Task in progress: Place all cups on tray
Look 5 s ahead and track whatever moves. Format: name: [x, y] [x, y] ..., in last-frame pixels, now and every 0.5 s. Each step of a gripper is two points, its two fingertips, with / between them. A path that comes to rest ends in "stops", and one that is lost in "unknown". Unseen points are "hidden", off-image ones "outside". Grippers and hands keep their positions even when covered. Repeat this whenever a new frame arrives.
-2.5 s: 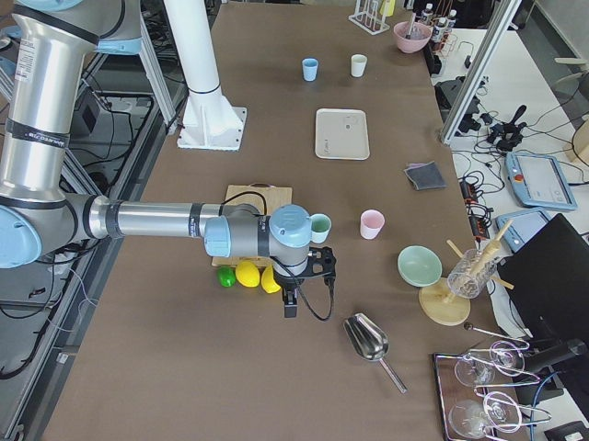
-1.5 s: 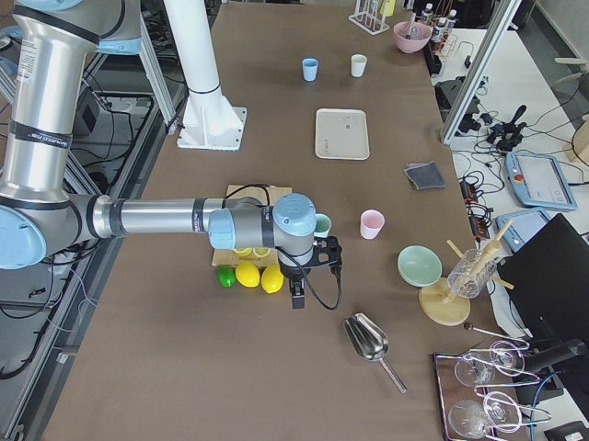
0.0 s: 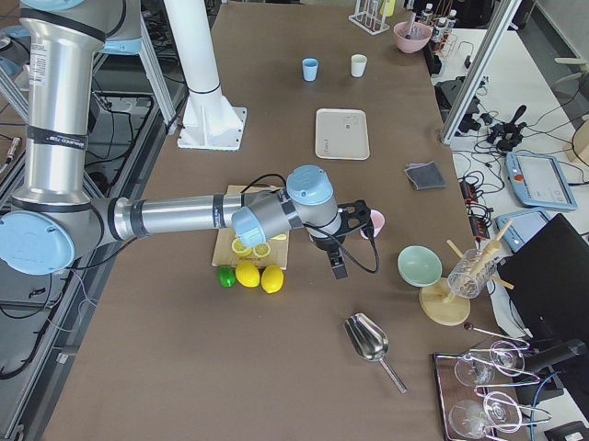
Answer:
white cup: [359, 65] [359, 65] [359, 65] [359, 65] [360, 66] [361, 66] [358, 78] [354, 93] [351, 107] stops
robot's left gripper: outside [368, 5]/[363, 12] [365, 38]/[362, 46] [362, 49]/[359, 57] [359, 57]/[356, 61] [360, 61]/[360, 61] [365, 66]/[365, 67] [357, 91]/[357, 91] [351, 100]/[351, 100] [352, 99]/[351, 103] [366, 63]/[364, 72]
robot's right gripper: [335, 245]/[343, 274] [358, 215]/[361, 241] [357, 203]/[359, 227] [357, 203]/[359, 226] [357, 202]/[359, 226] [357, 202]/[359, 226] [356, 202]/[358, 226] [356, 203]/[357, 227] [355, 203]/[357, 227] [355, 202]/[357, 226] [360, 203]/[363, 226]

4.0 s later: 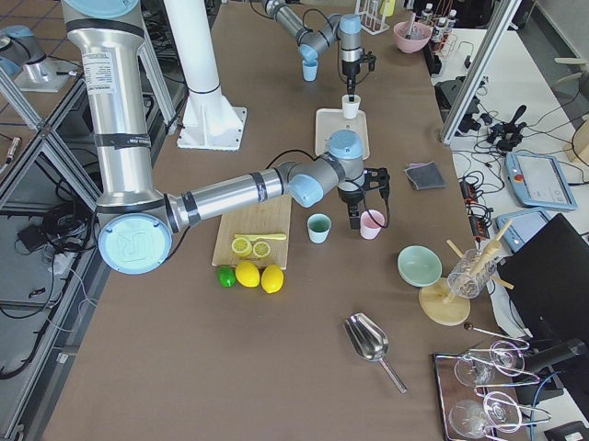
pink cup: [372, 224] [372, 224] [372, 224] [372, 224] [372, 224] [374, 217] [375, 210] [367, 174] [358, 140] stops
robot's left gripper: [351, 100]/[351, 100] [351, 100]/[351, 103] [365, 66]/[363, 75] [368, 32]/[362, 41] [367, 30]/[360, 39] [367, 30]/[360, 39] [367, 30]/[361, 39] [367, 30]/[361, 39] [367, 30]/[361, 40] [367, 31]/[361, 40] [358, 33]/[354, 42]
robot's right gripper: [355, 203]/[357, 227] [355, 203]/[357, 226] [359, 203]/[362, 226] [370, 211]/[373, 233] [371, 220]/[373, 239] [369, 229]/[370, 235] [376, 214]/[376, 216] [370, 174]/[370, 175] [357, 145]/[357, 145] [355, 135]/[354, 144] [366, 128]/[364, 146]

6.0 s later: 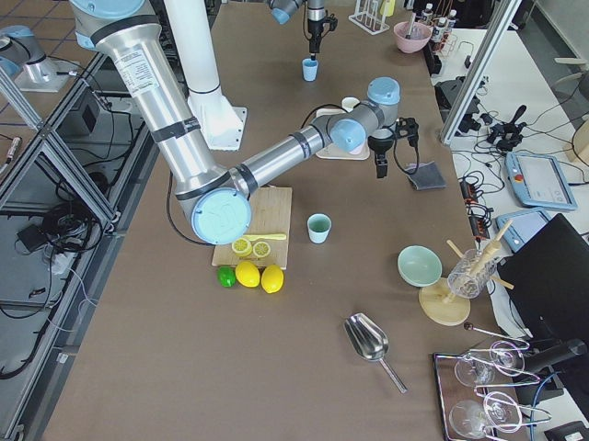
blue cup: [310, 70] [312, 72] [314, 73] [317, 77] [321, 89] [326, 101] [326, 105] stops
robot's left gripper: [317, 52]/[313, 59] [312, 58]/[309, 65] [311, 66]/[311, 66] [320, 72]/[320, 73] [326, 85]/[326, 85] [327, 98]/[327, 98] [328, 98]/[327, 102] [348, 67]/[348, 76] [366, 32]/[364, 41] stops
robot's right gripper: [377, 155]/[380, 177] [376, 160]/[379, 182] [375, 167]/[380, 189] [367, 189]/[372, 212] [360, 202]/[365, 225] [359, 203]/[364, 226] [357, 201]/[362, 224] [347, 202]/[350, 225] [320, 220]/[322, 244] [314, 228]/[316, 248] [315, 234]/[317, 248]

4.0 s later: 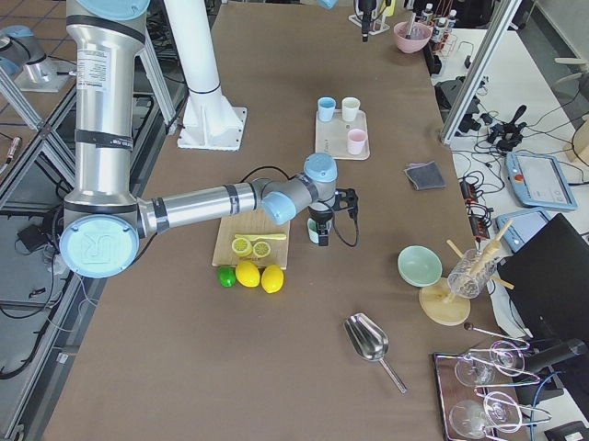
green cup: [318, 228] [318, 225] [318, 223] [318, 221] [324, 193] [329, 165] [334, 137] stops
robot's left gripper: [366, 33]/[364, 42] [368, 28]/[365, 37] [366, 28]/[364, 37] [365, 29]/[362, 38] [365, 29]/[362, 38] [364, 30]/[361, 39] [363, 31]/[360, 40] [360, 32]/[357, 41] [352, 17]/[349, 26] outside/[333, 0] outside/[313, 0]
robot's right gripper: [321, 219]/[324, 243] [314, 228]/[316, 248] [315, 234]/[317, 248] [321, 228]/[321, 229] [330, 180]/[330, 181] [332, 144]/[332, 145] [334, 138]/[333, 142] [347, 135]/[344, 152] [346, 189]/[348, 210] [326, 266]/[333, 296] [312, 294]/[315, 326]

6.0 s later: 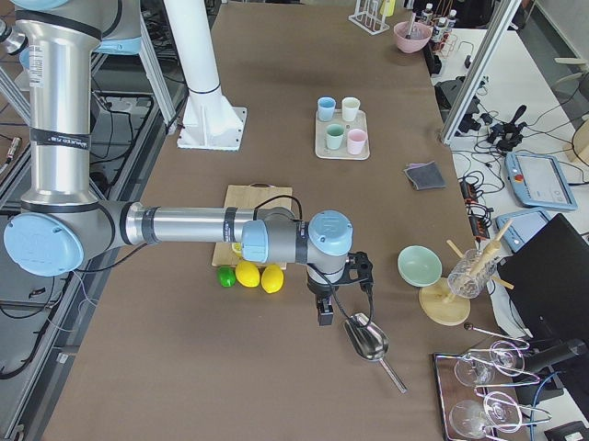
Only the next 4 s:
robot's right gripper: [317, 286]/[322, 318] [316, 287]/[321, 320] [313, 289]/[316, 322] [306, 291]/[309, 323] [306, 289]/[309, 321] [304, 288]/[308, 320] stops

